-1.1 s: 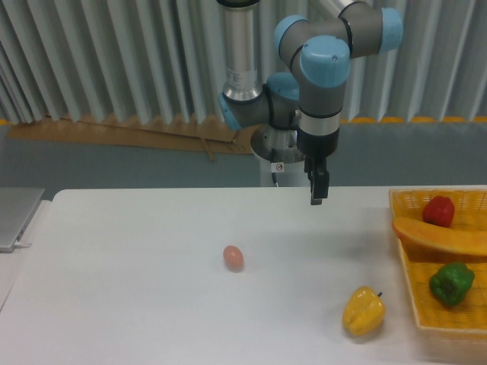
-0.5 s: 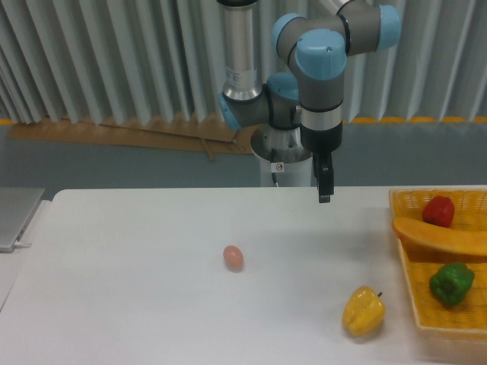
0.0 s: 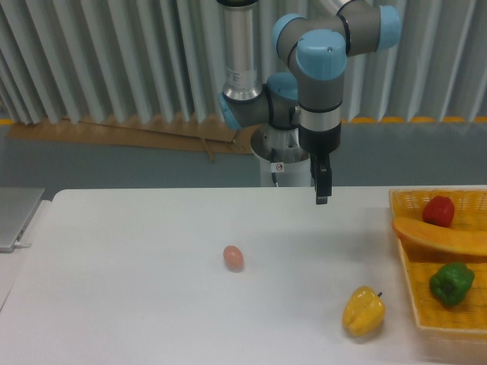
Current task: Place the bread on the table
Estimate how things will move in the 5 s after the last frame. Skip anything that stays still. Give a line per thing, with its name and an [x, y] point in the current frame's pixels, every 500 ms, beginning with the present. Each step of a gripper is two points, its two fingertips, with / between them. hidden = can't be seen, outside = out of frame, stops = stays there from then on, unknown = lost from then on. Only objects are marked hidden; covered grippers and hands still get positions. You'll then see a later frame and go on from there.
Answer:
long orange baguette bread: [446, 238] [446, 238] [446, 238] [446, 238] [446, 238] [446, 238] [446, 238] [446, 238] [448, 240] [450, 239] [431, 230]
gripper: [321, 202]/[315, 173] [351, 210]/[340, 181] [390, 219]/[372, 190] [412, 225]/[394, 196] [432, 233]/[412, 203] [445, 247]/[426, 218] [447, 249]/[428, 219] [436, 256]/[419, 226] [435, 251]/[425, 232] [436, 246]/[429, 234] [417, 237]/[409, 225]

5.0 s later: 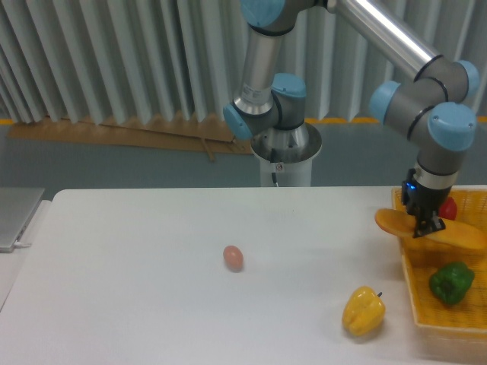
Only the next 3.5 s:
long orange baguette bread: [431, 230] [393, 216] [339, 210] [290, 214] [279, 232] [294, 243] [291, 256] [277, 279]
gripper: [417, 237]/[409, 225] [385, 223]/[377, 211] [330, 215]/[322, 203] [272, 220]/[264, 208] [266, 242]/[258, 230] [284, 251]/[276, 238] [296, 261]/[276, 231] [299, 261]/[279, 231]

